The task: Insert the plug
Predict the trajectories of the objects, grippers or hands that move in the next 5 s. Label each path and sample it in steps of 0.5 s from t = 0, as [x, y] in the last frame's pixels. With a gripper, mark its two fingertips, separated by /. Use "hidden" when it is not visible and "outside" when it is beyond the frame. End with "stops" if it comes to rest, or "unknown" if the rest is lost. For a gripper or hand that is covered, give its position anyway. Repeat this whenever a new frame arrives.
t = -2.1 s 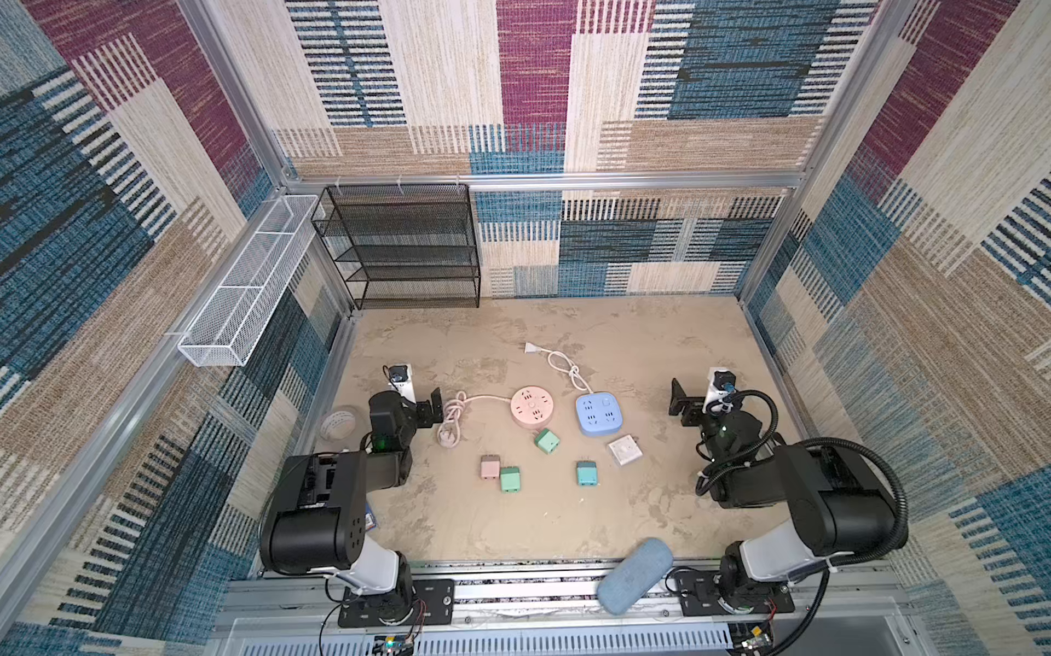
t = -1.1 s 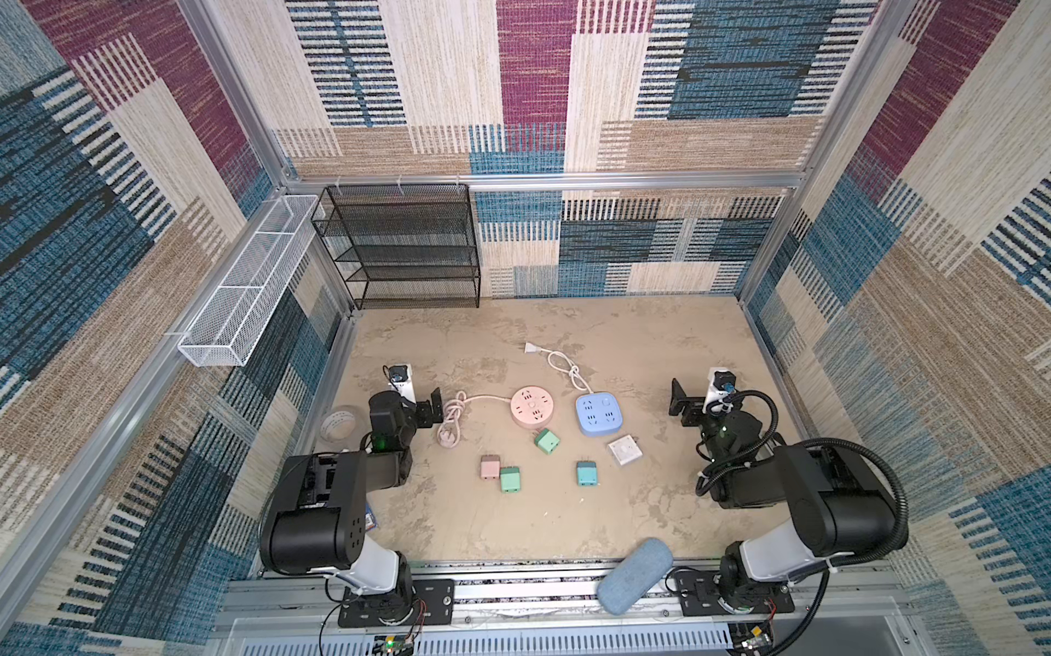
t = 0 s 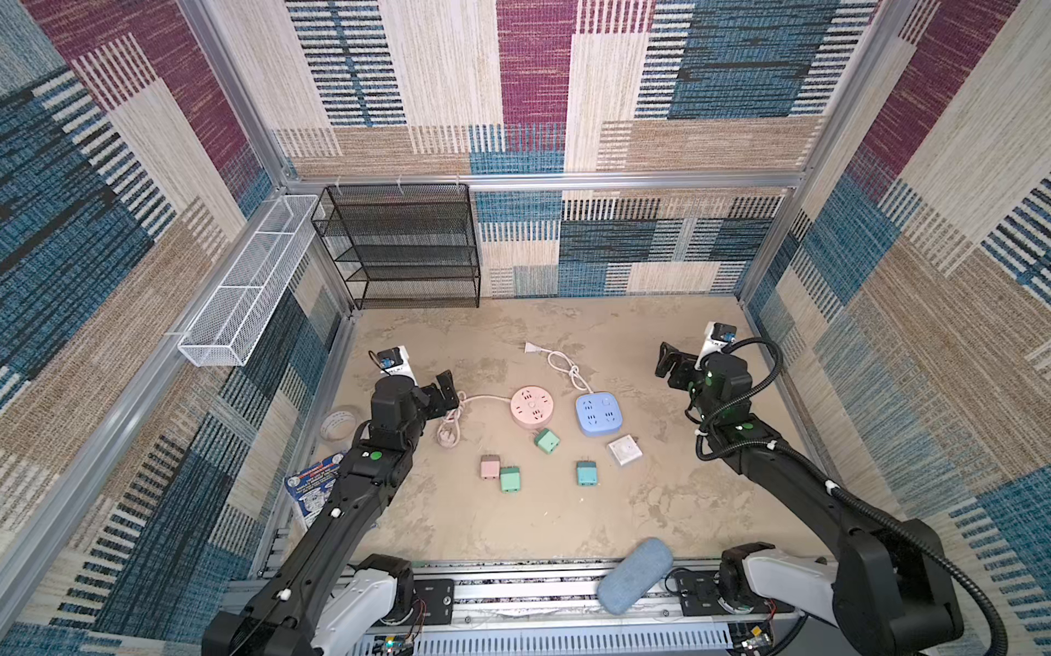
teal plug adapter: [586, 472] [586, 472] [586, 472] [586, 472] hidden hidden hidden hidden hidden [571, 471] [562, 476]
robot's left gripper: [405, 385]/[448, 373] [433, 418]/[479, 414] [455, 417]/[499, 416] [454, 425]/[498, 422] [477, 431]/[520, 430] [471, 445]/[514, 446] [469, 458]/[512, 460] [478, 458]/[519, 459] [481, 460]/[521, 461] [507, 463]/[545, 465] [533, 460]/[564, 460]
robot's right gripper: [662, 345]/[703, 354] [608, 380]/[649, 385] [584, 402]/[628, 403] [582, 434]/[618, 435] [561, 473]/[597, 475] [563, 475]/[597, 478] [566, 462]/[595, 464] [574, 472]/[601, 474] [578, 473]/[592, 473] [566, 471]/[581, 466] [552, 474]/[565, 465]

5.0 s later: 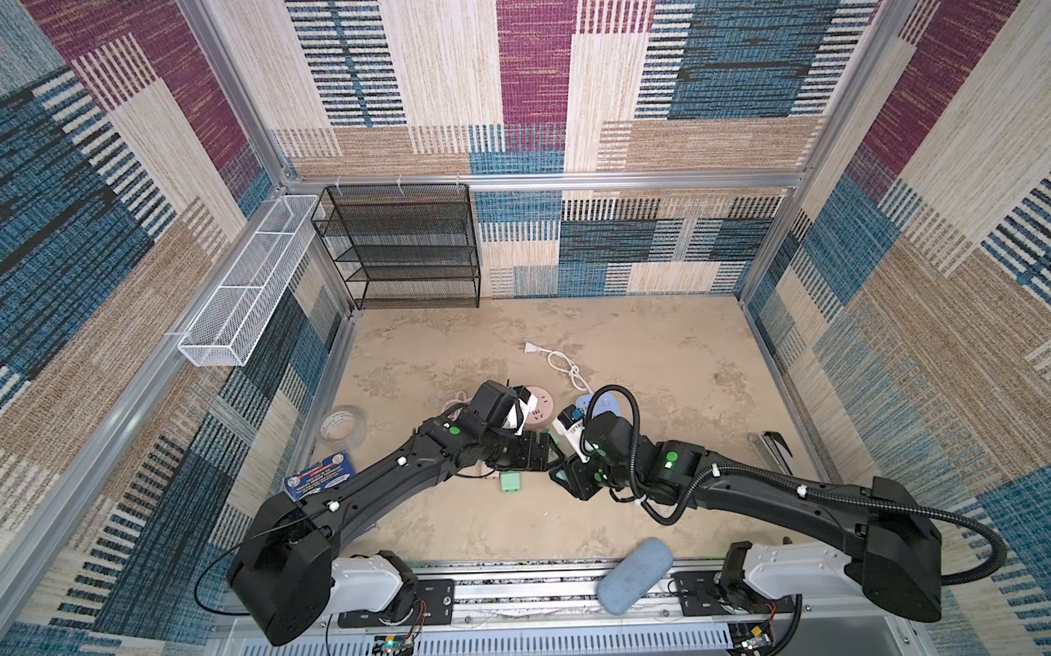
teal plug adapter: [562, 476] [562, 476] [558, 471] [553, 467] [543, 442] [540, 415] [547, 408] [549, 407] [549, 407] [549, 402] [545, 390]
robot's left gripper: [533, 460]/[564, 460] [550, 463]/[570, 461] [560, 462]/[570, 459] [558, 461]/[567, 458] [535, 431]/[540, 424] [540, 413]/[540, 401] [546, 409]/[544, 396] [547, 408]/[544, 395] [547, 408]/[544, 396] [510, 398]/[512, 362] [424, 414]/[465, 399]
robot's right gripper: [552, 474]/[565, 465] [552, 475]/[565, 464] [552, 471]/[564, 459] [550, 470]/[562, 458] [550, 425]/[576, 408] [552, 415]/[574, 392] [552, 417]/[572, 393] [543, 417]/[561, 396] [541, 414]/[551, 401] [542, 406]/[554, 394] [540, 384]/[557, 379]

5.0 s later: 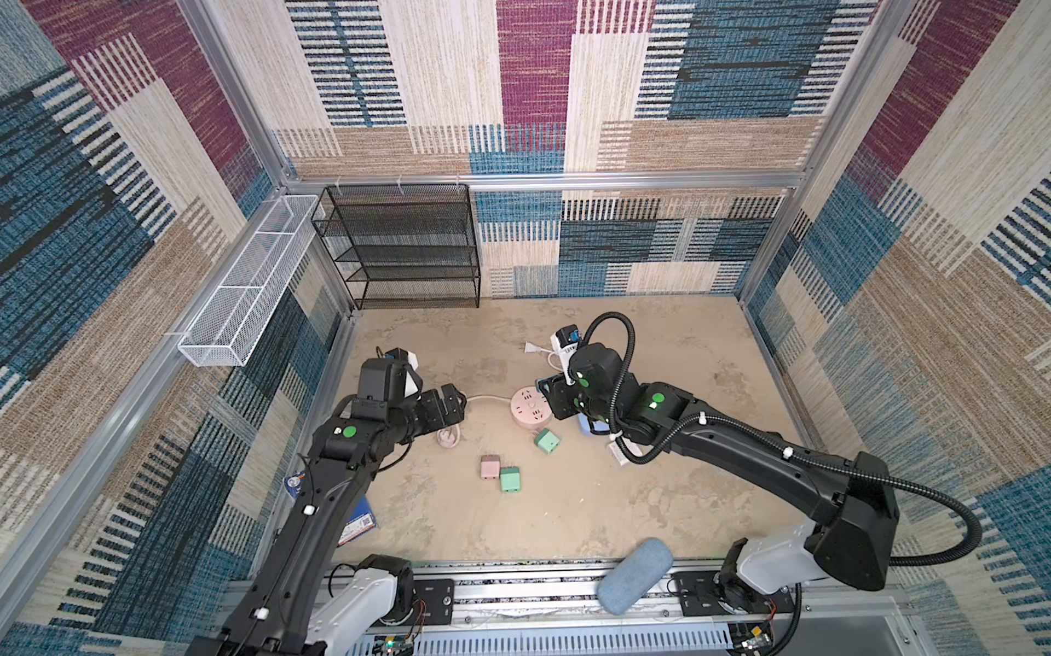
teal plug adapter: [545, 390] [532, 383] [521, 379] [524, 384] [525, 387] hidden hidden hidden hidden hidden hidden
robot's left gripper: [424, 414]/[465, 399] [446, 439]/[479, 424] [452, 445]/[485, 432] stops
robot's right gripper: [540, 384]/[557, 379] [525, 364]/[540, 359] [515, 374]/[530, 368] [521, 384]/[535, 378] [523, 386]/[537, 379] [523, 390]/[536, 383] stops

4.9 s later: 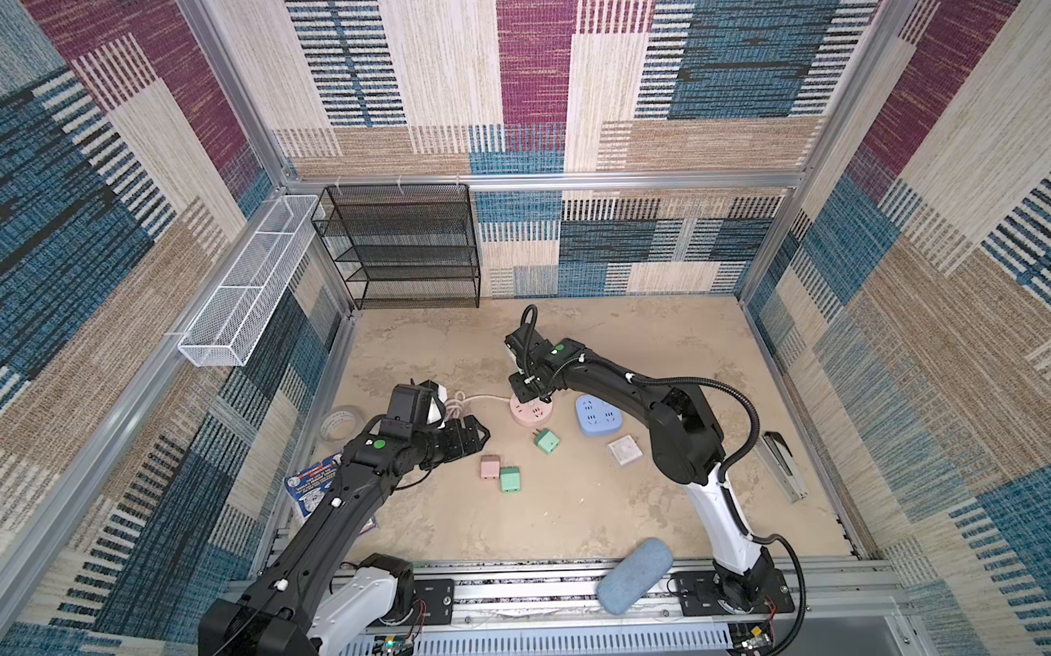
green plug adapter: [547, 441] [547, 441] [547, 441] [547, 441] [547, 441] [547, 441] hidden hidden [545, 448] [529, 461] [524, 460]
robot's left gripper: [455, 448]/[489, 435] [455, 447]/[489, 434] [456, 448]/[490, 435] [460, 448]/[493, 435] [460, 449]/[493, 436] [476, 448]/[513, 442] [480, 453]/[516, 446] [480, 453]/[512, 441] [480, 456]/[511, 443] [495, 462]/[521, 449] [512, 461]/[526, 452]
robot's right gripper: [520, 397]/[533, 391] [519, 406]/[541, 395] [536, 411]/[560, 401] [541, 444]/[562, 435] [539, 444]/[559, 435] [541, 440]/[561, 431] [541, 444]/[560, 434] [536, 450]/[553, 440] [540, 453]/[553, 445] [527, 479]/[536, 465] [519, 466]/[528, 452]

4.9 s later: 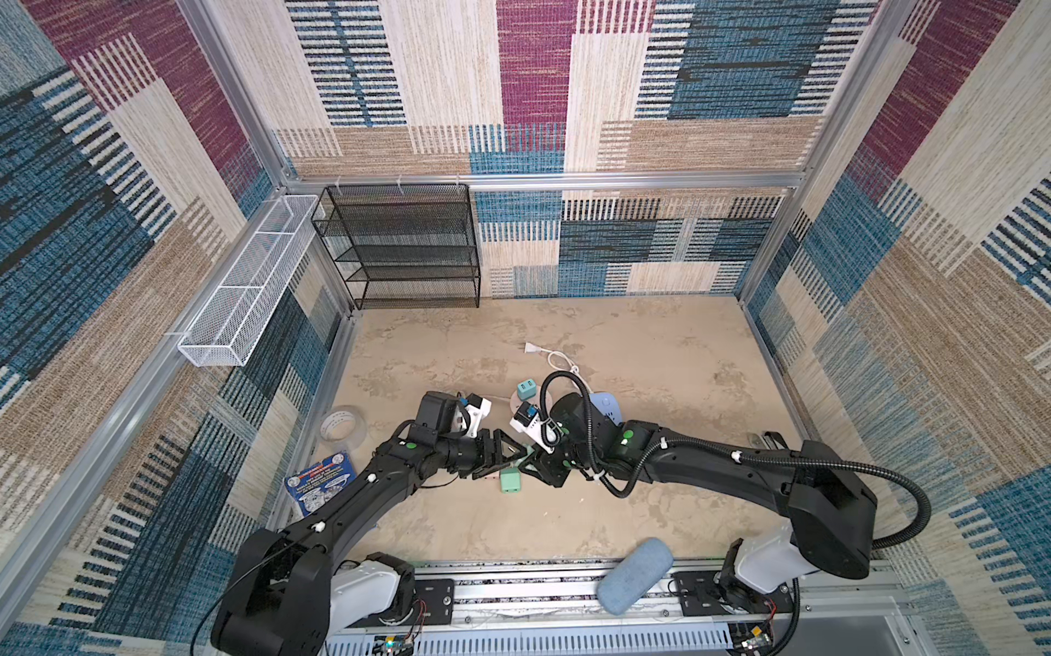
green plug adapter: [524, 461] [525, 459] [525, 459] [521, 440] [522, 407] [524, 393] [526, 392] [528, 391] [529, 390] [526, 389] [520, 350]
robot's left gripper: [509, 462]/[526, 452] [516, 459]/[527, 452] [519, 458]/[526, 453] [515, 432]/[521, 426] [514, 402]/[518, 397] [518, 394]/[520, 388] [523, 397]/[524, 392] [524, 397]/[526, 391] [525, 396]/[527, 391] [521, 395]/[524, 387] [452, 402]/[485, 389]
robot's right gripper: [520, 469]/[529, 455] [519, 464]/[528, 450] [519, 463]/[529, 449] [521, 418]/[538, 411] [556, 398]/[561, 401] [558, 395]/[559, 400] [545, 390]/[545, 396] [536, 386]/[535, 391] [532, 386]/[531, 390] [530, 385]/[530, 388] [520, 342]/[525, 342]

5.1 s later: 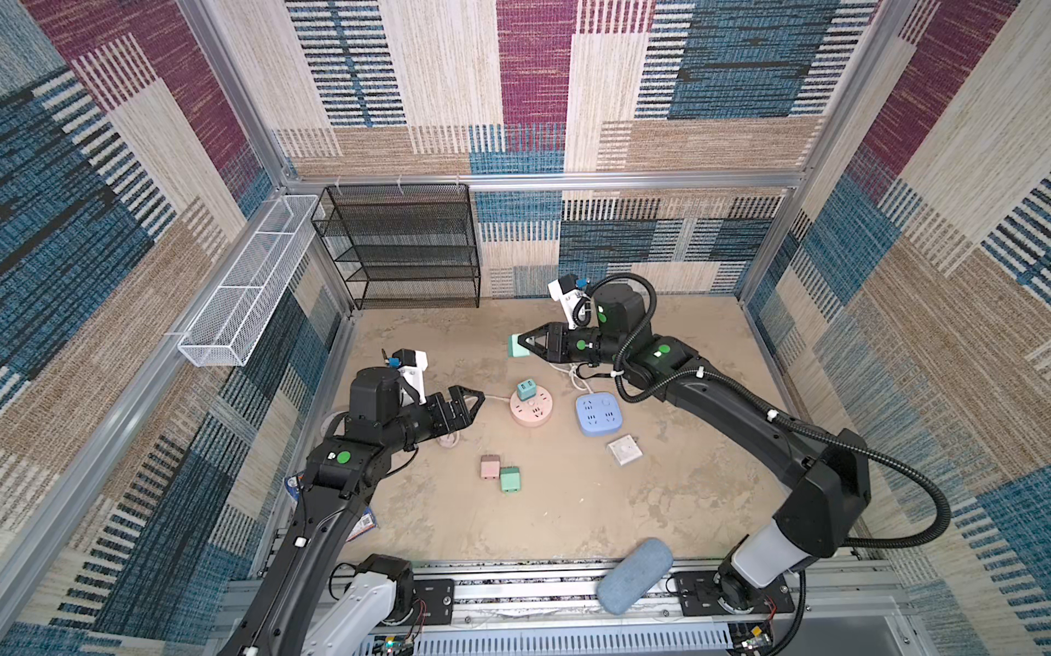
green plug adapter: [519, 344] [539, 349] [548, 362] [552, 378] [552, 387] [550, 388] stops
robot's left gripper: [449, 408]/[483, 396] [449, 422]/[484, 412] [453, 427]/[487, 416] [454, 427]/[487, 417] [457, 432]/[489, 421] stops
robot's right gripper: [520, 340]/[527, 340] [539, 340]/[549, 338] [544, 356]/[554, 353] [545, 372]/[554, 369] [544, 382]/[553, 379] [542, 382]/[551, 379] [541, 384]/[550, 381] [541, 384]/[549, 380] [540, 387]/[548, 384] stops

